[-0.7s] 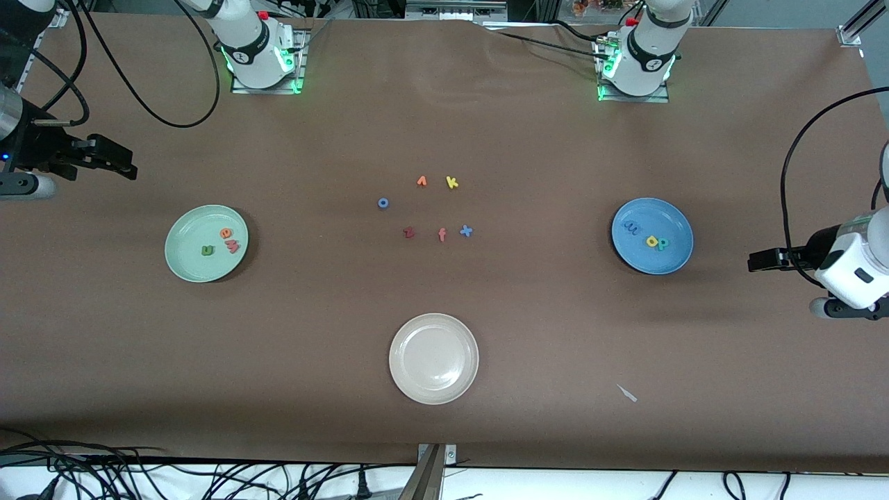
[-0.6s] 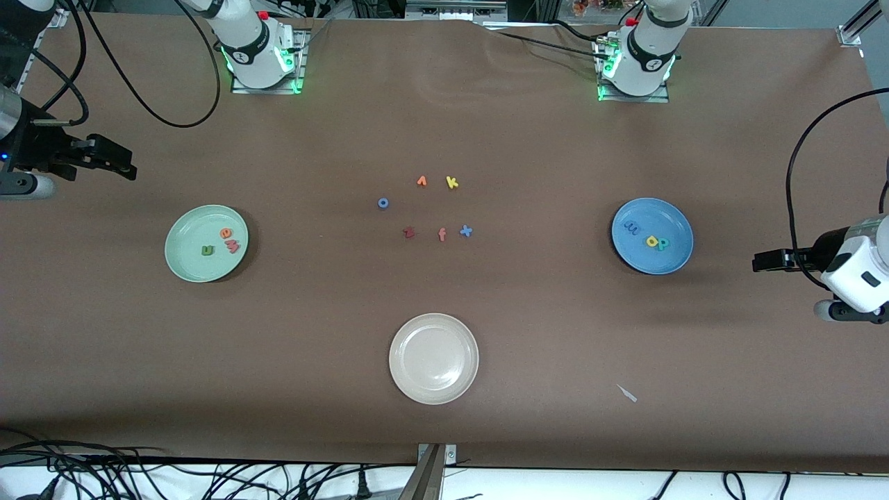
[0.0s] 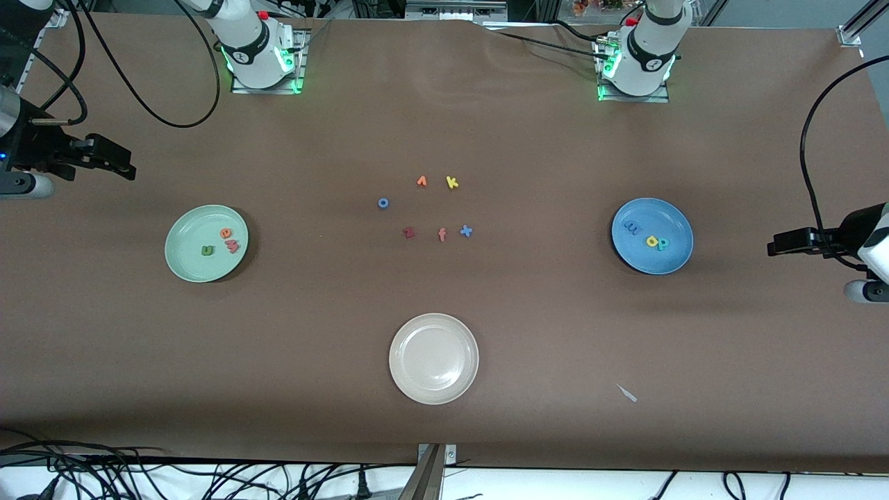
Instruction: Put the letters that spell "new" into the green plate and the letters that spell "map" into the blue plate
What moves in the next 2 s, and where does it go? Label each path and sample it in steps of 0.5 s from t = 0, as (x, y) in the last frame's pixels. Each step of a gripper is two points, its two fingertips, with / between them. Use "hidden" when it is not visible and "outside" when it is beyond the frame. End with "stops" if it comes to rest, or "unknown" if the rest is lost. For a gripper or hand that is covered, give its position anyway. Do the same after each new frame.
robot's left gripper: (770, 250)/(821, 252) (755, 255)/(807, 258) (752, 249)/(803, 256) (742, 251)/(792, 258) (745, 248)/(795, 254)

